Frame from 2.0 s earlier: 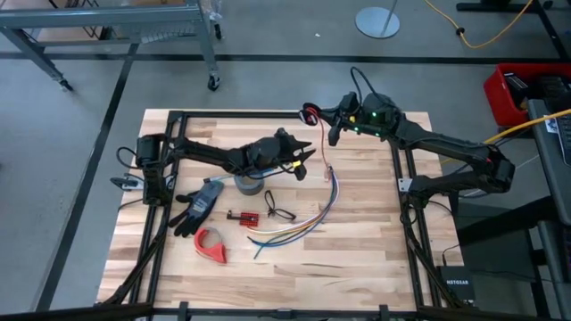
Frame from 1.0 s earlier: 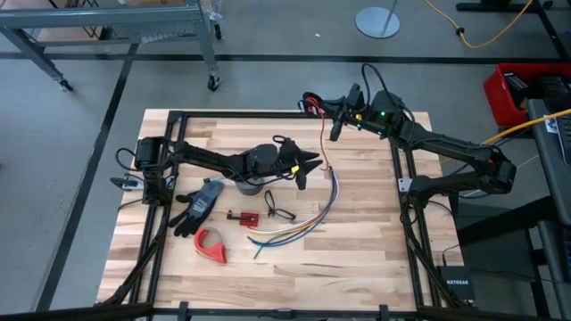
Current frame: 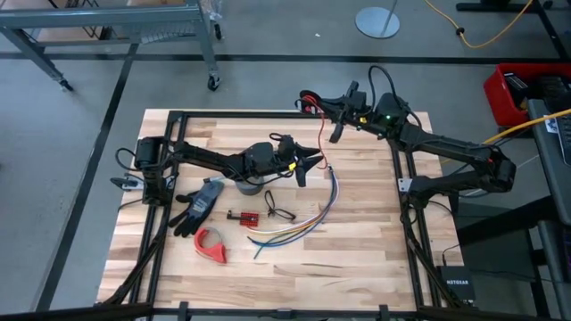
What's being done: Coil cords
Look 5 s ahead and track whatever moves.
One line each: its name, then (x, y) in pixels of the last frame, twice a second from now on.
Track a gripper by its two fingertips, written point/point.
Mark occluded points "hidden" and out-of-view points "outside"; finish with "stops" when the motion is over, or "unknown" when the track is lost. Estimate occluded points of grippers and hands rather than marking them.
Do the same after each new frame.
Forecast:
black spool of red wire: (308, 103) (306, 103) (304, 104) (304, 106) (313, 112) (321, 122) (326, 131) (325, 143) (322, 141) (311, 136) (304, 129)
robot's left gripper: (321, 152)/(324, 158) (322, 155)/(324, 161) (322, 156)/(324, 161) (323, 159)/(323, 159) (315, 159)/(315, 159) (308, 151)/(308, 151) (302, 141)/(302, 141) (306, 137)/(306, 137) (310, 142)/(310, 142) (313, 147)/(313, 147) (314, 145)/(314, 145)
robot's right gripper: (316, 100)/(316, 100) (312, 100)/(313, 100) (311, 100)/(311, 100) (310, 101)/(311, 101) (319, 109)/(319, 109) (331, 115)/(331, 115) (333, 127)/(333, 126) (333, 140)/(333, 140) (330, 138)/(331, 138) (318, 134)/(318, 134) (310, 126)/(310, 126)

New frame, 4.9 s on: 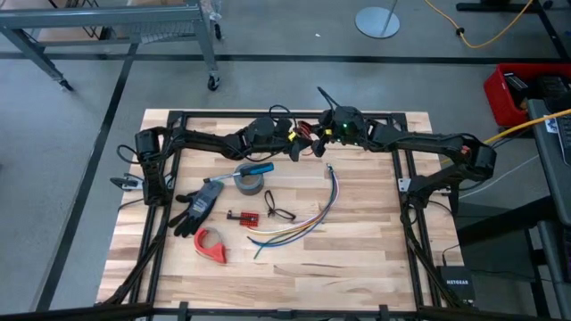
black spool of red wire: (304, 130) (304, 123) (306, 119) (307, 119) (308, 116) (309, 117) (309, 117) (307, 117) (303, 118) (296, 119) (296, 119)
robot's left gripper: (314, 146)/(314, 146) (313, 142)/(313, 142) (312, 134)/(312, 134) (312, 133)/(312, 133) (313, 136)/(314, 138) (312, 134)/(314, 137) (315, 142)/(318, 145) (320, 142)/(322, 144) stops
robot's right gripper: (311, 127)/(311, 127) (310, 120)/(310, 120) (315, 116)/(315, 116) (316, 115)/(316, 115) (317, 113)/(317, 113) (316, 114)/(317, 114) (316, 114)/(316, 113) (314, 116)/(315, 116) (310, 112)/(310, 112) (304, 115)/(304, 115) (304, 114)/(304, 114)

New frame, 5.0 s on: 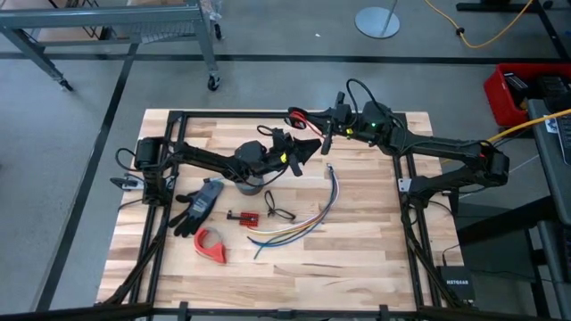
black spool of red wire: (296, 119) (296, 120) (296, 123) (297, 125) (300, 129) (307, 138) (314, 146) (318, 153) (323, 159) (329, 163) (330, 162)
robot's left gripper: (321, 142)/(322, 144) (320, 140)/(321, 142) (319, 136)/(320, 138) (320, 138)/(320, 138) (321, 147)/(321, 147) (318, 155)/(318, 155) (318, 155)/(318, 155) (319, 159)/(319, 159) stops
robot's right gripper: (304, 114)/(304, 114) (304, 116)/(304, 116) (303, 119)/(303, 119) (303, 119)/(303, 119) (307, 125)/(307, 125) (319, 136)/(319, 136) (322, 145)/(322, 145) (324, 151)/(324, 151) (329, 158)/(329, 158) (338, 168)/(338, 168) (341, 174)/(341, 174)

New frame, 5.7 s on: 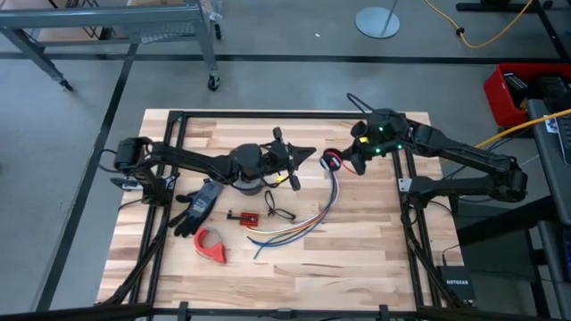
black spool of red wire: (332, 160) (327, 155) (322, 151) (318, 146) (313, 129) (311, 117) (308, 115) stops
robot's left gripper: (316, 150)/(316, 150) (317, 152)/(317, 152) (322, 146)/(322, 147) (312, 129)/(315, 136) (320, 150)/(321, 157) (324, 146)/(326, 152) (324, 139)/(327, 144) (324, 138)/(327, 143) (325, 137)/(327, 142) (325, 136)/(326, 138) (325, 135)/(325, 136)
robot's right gripper: (339, 159)/(339, 159) (332, 143)/(332, 143) (326, 143)/(326, 143) (325, 144)/(325, 144) (322, 128)/(322, 128) (319, 115)/(319, 115) (312, 112)/(312, 112) stops

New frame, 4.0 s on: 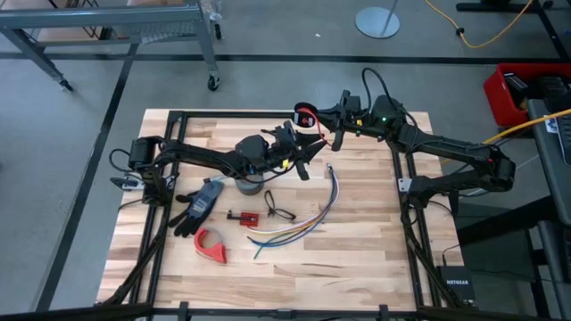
black spool of red wire: (305, 115) (305, 115) (305, 116) (305, 116) (302, 119) (299, 121) (300, 122) (303, 124) (314, 133) (322, 143) (329, 147)
robot's left gripper: (325, 137)/(327, 142) (325, 136)/(326, 138) (325, 135)/(325, 136) (324, 135)/(326, 139) (325, 134)/(326, 138) (325, 134)/(326, 138) (325, 136)/(326, 137) (326, 142)/(326, 142) (325, 143)/(325, 144) (325, 151)/(325, 151) (324, 151)/(324, 151)
robot's right gripper: (311, 112)/(311, 112) (311, 112)/(311, 112) (311, 112)/(311, 112) (311, 112)/(311, 112) (307, 117)/(307, 117) (305, 117)/(305, 117) (304, 119)/(304, 119) (307, 121)/(307, 121) (321, 129)/(321, 129) (328, 139)/(328, 139) (337, 144)/(337, 144)

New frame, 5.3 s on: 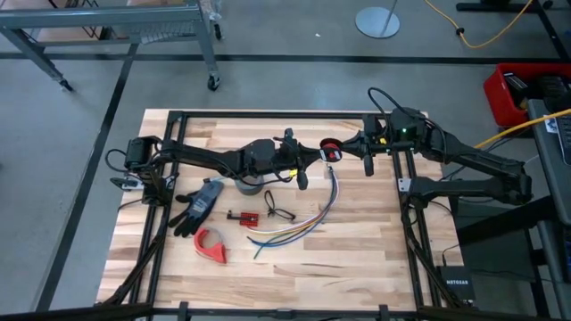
robot's right gripper: (337, 148)/(337, 148) (337, 151)/(337, 151) (337, 152)/(337, 152) (337, 152)/(337, 152) (337, 153)/(337, 153) (337, 153)/(337, 153) (337, 154)/(337, 148) (338, 151)/(338, 145) (339, 152)/(339, 152) (339, 157)/(339, 156) (340, 160)/(340, 159)

